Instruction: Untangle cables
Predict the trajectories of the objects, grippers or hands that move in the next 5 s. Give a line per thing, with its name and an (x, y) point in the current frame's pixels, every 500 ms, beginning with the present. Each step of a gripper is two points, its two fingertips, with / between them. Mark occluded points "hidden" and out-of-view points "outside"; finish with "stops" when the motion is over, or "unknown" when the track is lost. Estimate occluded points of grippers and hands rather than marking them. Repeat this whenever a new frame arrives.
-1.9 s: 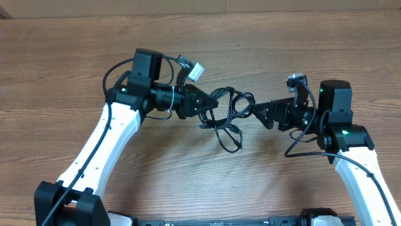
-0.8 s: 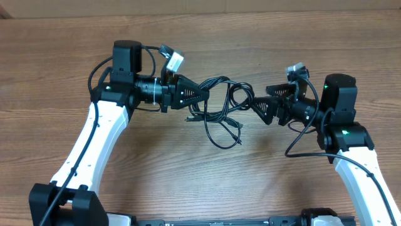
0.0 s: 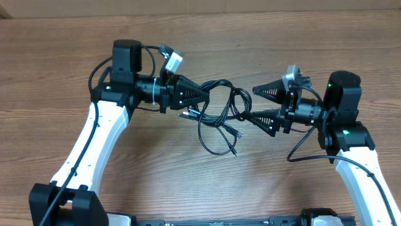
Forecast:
tangled black cables: (219, 112) (222, 113) (224, 112) (226, 111) (225, 112) (225, 113) (225, 116) (226, 117) (227, 116) stops
robot's left gripper: (208, 96)/(208, 96) (213, 95)/(213, 95) (214, 94)/(214, 94) (216, 95)/(216, 96) (214, 100)/(214, 100) (210, 103)/(210, 103) (208, 108)/(208, 108) (206, 111)/(207, 111) stops
robot's right gripper: (246, 115)/(252, 91) (247, 119)/(250, 92) (247, 122)/(249, 94) (248, 107)/(248, 107) (248, 105)/(248, 105) (252, 99)/(252, 99) (255, 96)/(255, 96) (263, 91)/(263, 91) (271, 89)/(272, 89) (280, 87)/(280, 87) (285, 86)/(285, 86)

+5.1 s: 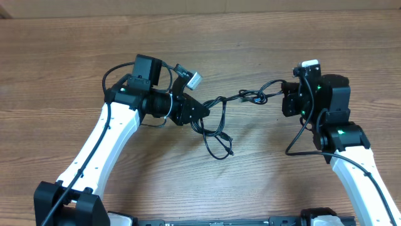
tangled black cables: (229, 113) (229, 113) (228, 114) (221, 119) (224, 122) (223, 115) (221, 106) (229, 110) (237, 113) (238, 123) (234, 135)
robot's left gripper: (207, 112)/(207, 112) (209, 113)/(209, 113) (205, 111)/(205, 112) (204, 109)/(204, 109) (211, 109)/(211, 109) (198, 99)/(198, 99) (200, 94)/(200, 94) (206, 98)/(206, 98) (220, 95)/(219, 115) (207, 97)/(217, 118) (209, 106)/(210, 137)
robot's right gripper: (286, 85)/(287, 85) (292, 84)/(296, 84) (281, 86)/(312, 82) (260, 97)/(287, 88) (261, 99)/(287, 90) (263, 95)/(290, 87) (248, 101)/(266, 84) (245, 110)/(253, 89) (248, 108)/(248, 107) (248, 118)/(248, 118) (239, 131)/(239, 131)

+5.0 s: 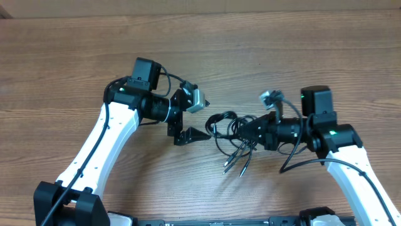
tangled black cables: (234, 135) (222, 152) (217, 166) (212, 171) (212, 170) (213, 168) (213, 168) (214, 167) (216, 164) stops
robot's left gripper: (209, 106)/(210, 137) (219, 121)/(216, 141) (212, 148)/(212, 149) (207, 156)/(207, 156) (206, 156)/(206, 156) (207, 155)/(207, 155) (207, 153)/(207, 153) (209, 151)/(209, 152) (210, 149)/(210, 150) stops
robot's right gripper: (239, 131)/(239, 131) (224, 146)/(224, 146) (220, 153)/(225, 141) (220, 156)/(230, 136) (224, 147)/(224, 147) (221, 149)/(228, 133) (221, 146)/(227, 134) (217, 149)/(225, 126) (218, 147)/(222, 132) (219, 142)/(220, 138) (219, 140)/(219, 140)

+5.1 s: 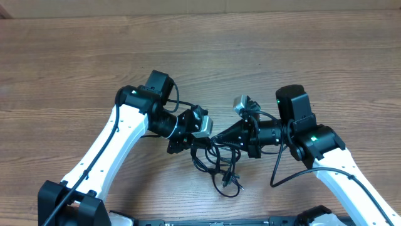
tangled black cables: (217, 163) (218, 160) (219, 150) (221, 147) (220, 149) (217, 162) (215, 166) (214, 161) (213, 154) (213, 152) (212, 150)
robot's left gripper: (212, 147)/(212, 147) (211, 149)/(211, 149) (210, 149)/(210, 150) (210, 148)/(210, 148) (209, 149)/(209, 149) (209, 151)/(209, 151) (210, 151)/(210, 151) (211, 147)/(211, 147) (212, 138)/(212, 138) (212, 137)/(212, 137) (210, 135)/(210, 135)
robot's right gripper: (218, 138)/(218, 138) (215, 126)/(215, 126) (227, 106)/(227, 106) (244, 101)/(249, 97) (244, 105)/(271, 90) (228, 131)/(249, 111) (218, 150)/(228, 128) (220, 158)/(229, 138) (221, 161)/(229, 142) (221, 163)/(229, 145) (220, 163)/(227, 145)

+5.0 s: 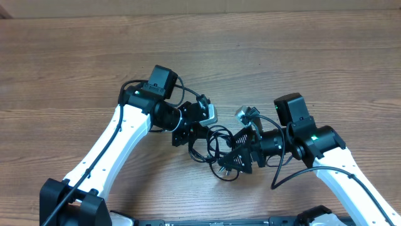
robot's left gripper: (210, 135)/(210, 135) (211, 135)/(211, 135) (209, 138)/(210, 138) (209, 140)/(209, 140) stops
robot's right gripper: (220, 163)/(227, 145) (222, 156)/(225, 149) (219, 159)/(225, 138) (220, 141)/(223, 135) (221, 137)/(221, 137) (220, 132)/(220, 132) (226, 122)/(226, 122) (235, 116)/(236, 116) (244, 114)/(246, 112) (243, 118)/(263, 105) (236, 126)/(261, 111)

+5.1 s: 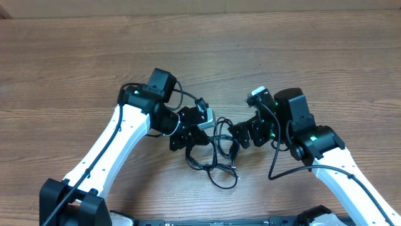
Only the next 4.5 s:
tangled black cables: (215, 151) (210, 145) (206, 140) (203, 134) (203, 130) (207, 131) (208, 129) (210, 127) (213, 128) (216, 129)
robot's left gripper: (208, 142)/(208, 142) (203, 136)/(203, 136) (200, 130)/(200, 130) (191, 121)/(191, 121) (191, 120)/(191, 121) (196, 121)/(196, 122) (198, 117)/(198, 117) (199, 114)/(199, 114) (199, 114)/(199, 114) (207, 120)/(207, 121)
robot's right gripper: (231, 130)/(254, 115) (222, 141)/(240, 124) (220, 147)/(236, 131) (215, 149)/(221, 127) (214, 133)/(220, 111) (235, 101)/(250, 90) (237, 105)/(249, 93) (222, 119)/(229, 101) (220, 121)/(224, 100) (221, 119)/(223, 106)

